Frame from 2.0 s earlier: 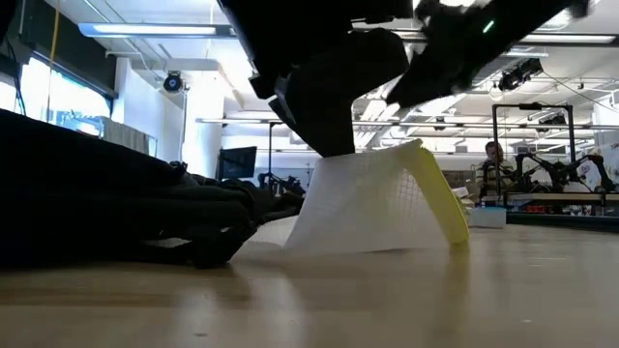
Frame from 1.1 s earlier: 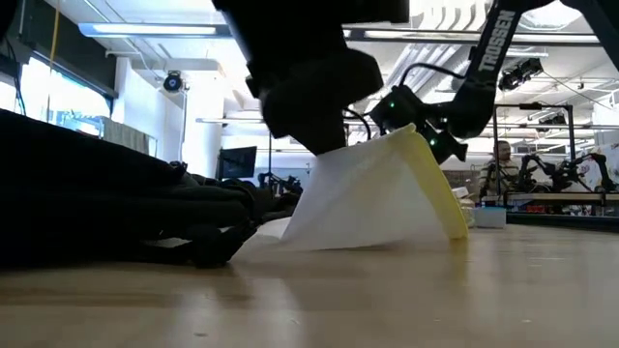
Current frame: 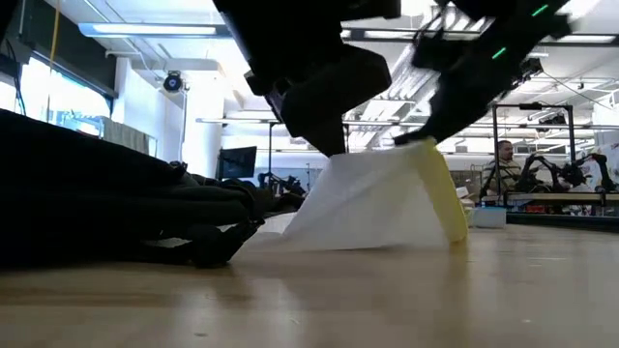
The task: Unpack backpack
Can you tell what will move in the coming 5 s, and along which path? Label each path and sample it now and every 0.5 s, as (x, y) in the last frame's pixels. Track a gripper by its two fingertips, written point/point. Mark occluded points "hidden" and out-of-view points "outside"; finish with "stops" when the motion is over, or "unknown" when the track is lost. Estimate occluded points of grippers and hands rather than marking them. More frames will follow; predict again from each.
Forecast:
white mesh pouch with yellow zipper: (372, 203) (363, 219) (358, 228) (356, 230) (351, 232) (329, 223) stops
left gripper: (338, 162)/(341, 160) (433, 142)/(439, 138) (487, 189)/(494, 186) (458, 214)/(466, 210) (450, 232)/(458, 228) (393, 217)/(399, 215) (409, 197)/(416, 195) (463, 237)/(472, 233) (385, 224)/(391, 221) (368, 208)/(373, 206) (403, 197)/(410, 195)

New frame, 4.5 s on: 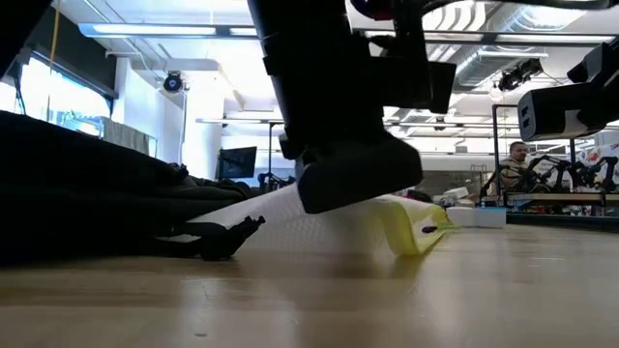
white mesh pouch with yellow zipper: (324, 222) (326, 225) (329, 227) (333, 230) (334, 235) (346, 239) (351, 240) (342, 229) (340, 227) (342, 230) (343, 231)
left gripper: (368, 208)/(373, 206) (403, 197)/(410, 195) (438, 187)/(447, 184) (420, 237)/(431, 234) (381, 250)/(392, 248) (425, 269)/(438, 266) (430, 277)/(444, 274) (387, 226)/(397, 224) (393, 197)/(402, 194) (393, 201)/(403, 199) (372, 224)/(382, 222)

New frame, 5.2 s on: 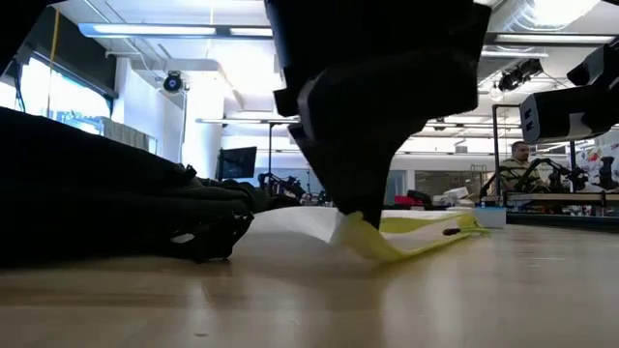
white mesh pouch with yellow zipper: (343, 232) (341, 213) (339, 195) (337, 188) (341, 194) (347, 205) (344, 222) (347, 226) (349, 226) (349, 215) (348, 197)
left gripper: (364, 233)/(373, 231) (354, 185)/(363, 183) (345, 137)/(353, 135) (346, 118)/(354, 116) (339, 133)/(347, 131) (315, 164)/(324, 162) (295, 213)/(304, 211) (385, 237)/(394, 234) (394, 235)/(403, 232) (380, 206)/(389, 203) (352, 157)/(360, 154)
right gripper: outside outside (350, 175)/(358, 184) (352, 193)/(364, 200) (398, 156)/(409, 162) (437, 98)/(445, 104) (364, 136)/(375, 142) (402, 176)/(415, 179) (422, 164)/(436, 167) (458, 147)/(472, 146) (504, 127)/(517, 118)

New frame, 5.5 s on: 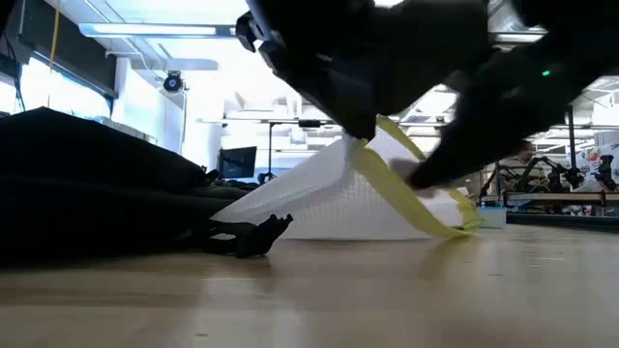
white mesh pouch with yellow zipper: (348, 191) (340, 193) (337, 195) (334, 197) (332, 194) (339, 204) (339, 206) (343, 203) (343, 200) (343, 196) (343, 193)
left gripper: (363, 141)/(371, 138) (382, 137)/(390, 134) (360, 143)/(368, 140) (338, 149)/(347, 145) (307, 153)/(317, 150) (320, 169)/(331, 165) (320, 171)/(332, 167) (326, 168)/(338, 164) (346, 154)/(357, 151) (367, 140)/(376, 137) (383, 129)/(392, 126)
right gripper: (407, 185)/(416, 174) (368, 206)/(380, 203) (405, 162)/(420, 163) (443, 118)/(460, 122) (403, 137)/(417, 141) (372, 183)/(389, 186) (372, 198)/(395, 200) (375, 188)/(389, 191) (386, 192)/(398, 196) (397, 197)/(408, 202) (401, 204)/(412, 209)

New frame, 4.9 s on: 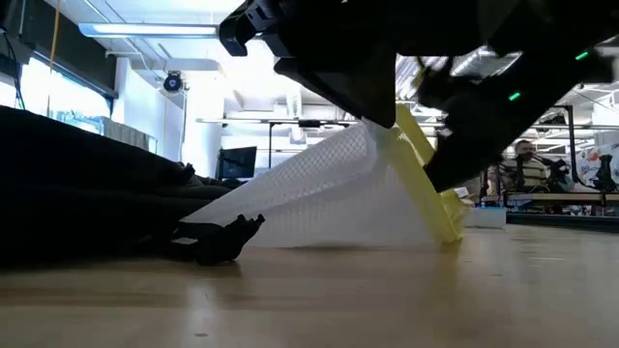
white mesh pouch with yellow zipper: (343, 193) (343, 193) (343, 193) (342, 199) (343, 200) (345, 200) (347, 202) (350, 208) stops
blue and white weekly pill organizer: (477, 217) (477, 217) (477, 217) (477, 217) (477, 217) (477, 217) (483, 217) (499, 219) (514, 221) (508, 221) (496, 221)
left gripper: (383, 129)/(392, 126) (383, 129)/(392, 126) (383, 129)/(392, 126) (350, 152)/(360, 149) (357, 155)/(367, 152) (374, 153)/(384, 150) (391, 146)/(403, 144) (407, 133)/(425, 131) (423, 119)/(447, 119) (449, 176)/(470, 175) (462, 205)/(482, 205)
right gripper: (406, 201)/(416, 206) (382, 217)/(397, 220) (406, 193)/(422, 198) (466, 73)/(467, 110) (471, 95)/(477, 127) (463, 153)/(478, 170) (464, 184)/(485, 195) (482, 176)/(500, 192) (499, 168)/(514, 189) (509, 193)/(541, 213) (491, 205)/(537, 224)

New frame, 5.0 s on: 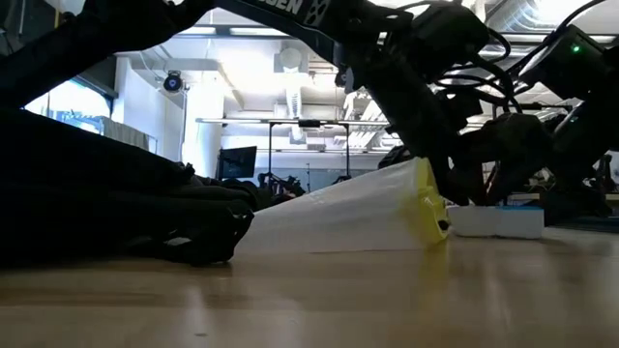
white mesh pouch with yellow zipper: (351, 212) (350, 213) (348, 214) (348, 214) (350, 206) (347, 213) (346, 214) (344, 201) (350, 184) (370, 173) (391, 172)
blue and white weekly pill organizer: (495, 221) (497, 221) (496, 214) (500, 202) (482, 169) (542, 112) (585, 112) (591, 109) (560, 105) (515, 141) (459, 191)
left gripper: (462, 205)/(483, 205) (459, 192)/(478, 189) (444, 217)/(463, 215) (459, 233)/(479, 232) (458, 120)/(477, 116) (510, 97)/(540, 93) (455, 169)/(469, 170) (411, 157)/(419, 156) (403, 112)/(413, 110) (420, 82)/(431, 80) (450, 84)/(460, 82)
right gripper: (488, 205)/(535, 223) (487, 205)/(534, 221) (486, 204)/(528, 215) (483, 201)/(514, 200) (493, 168)/(513, 160) (596, 105)/(603, 96) outside outside outside outside (474, 203)/(488, 193)

